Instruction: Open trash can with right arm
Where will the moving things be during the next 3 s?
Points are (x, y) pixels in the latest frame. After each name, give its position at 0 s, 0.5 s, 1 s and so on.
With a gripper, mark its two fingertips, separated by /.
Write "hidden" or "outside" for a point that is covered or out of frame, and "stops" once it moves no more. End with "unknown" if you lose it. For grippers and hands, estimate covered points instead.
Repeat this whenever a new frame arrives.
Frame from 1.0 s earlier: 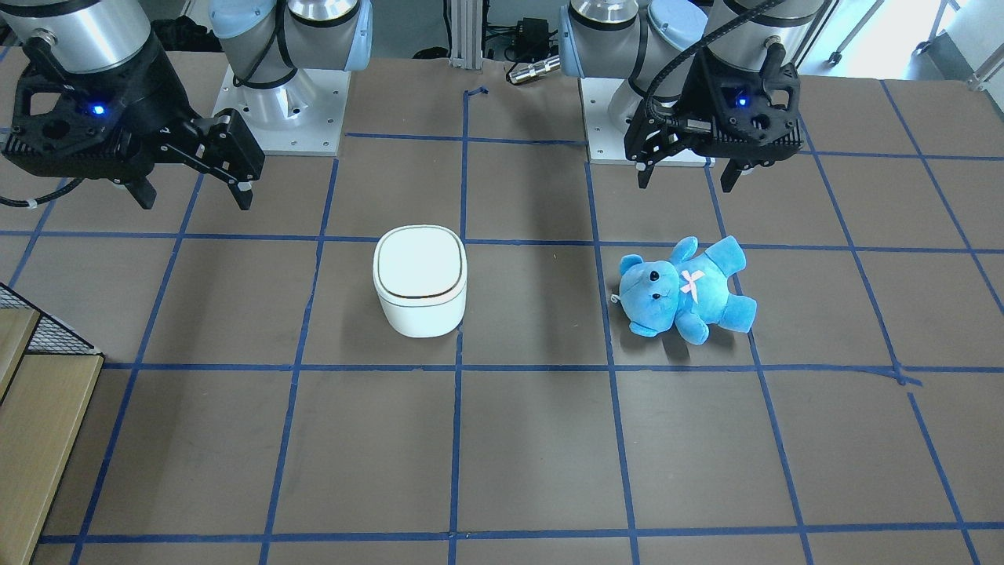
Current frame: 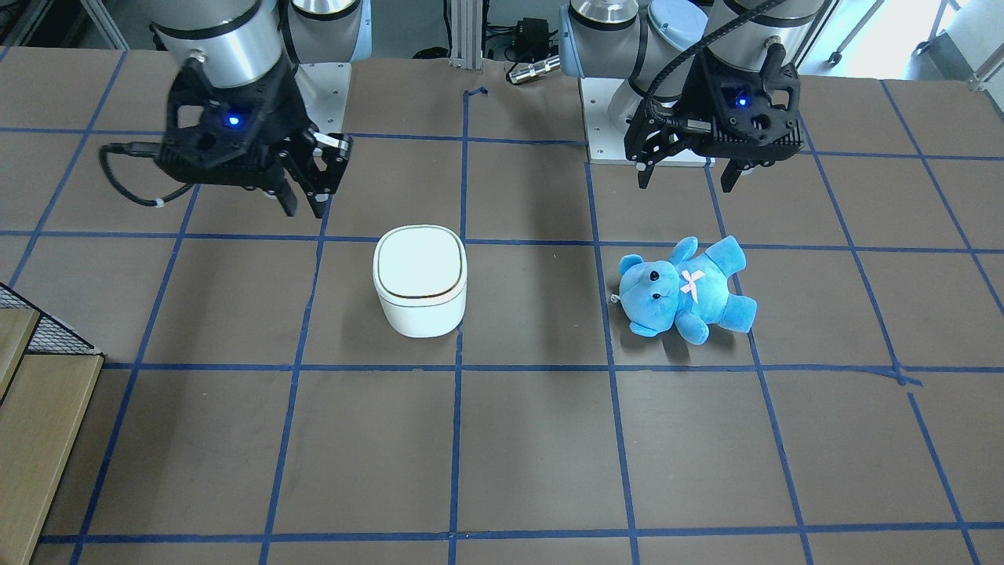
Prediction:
white trash can lid: (419, 261) (419, 261) (419, 261) (422, 258) (427, 254) (433, 246) (438, 240)
left gripper: (290, 215)/(320, 217) (335, 238)/(355, 239) (379, 260)/(390, 261) (392, 260)/(402, 260) (392, 250)/(405, 251) (284, 231)/(346, 234) (207, 218)/(304, 221)

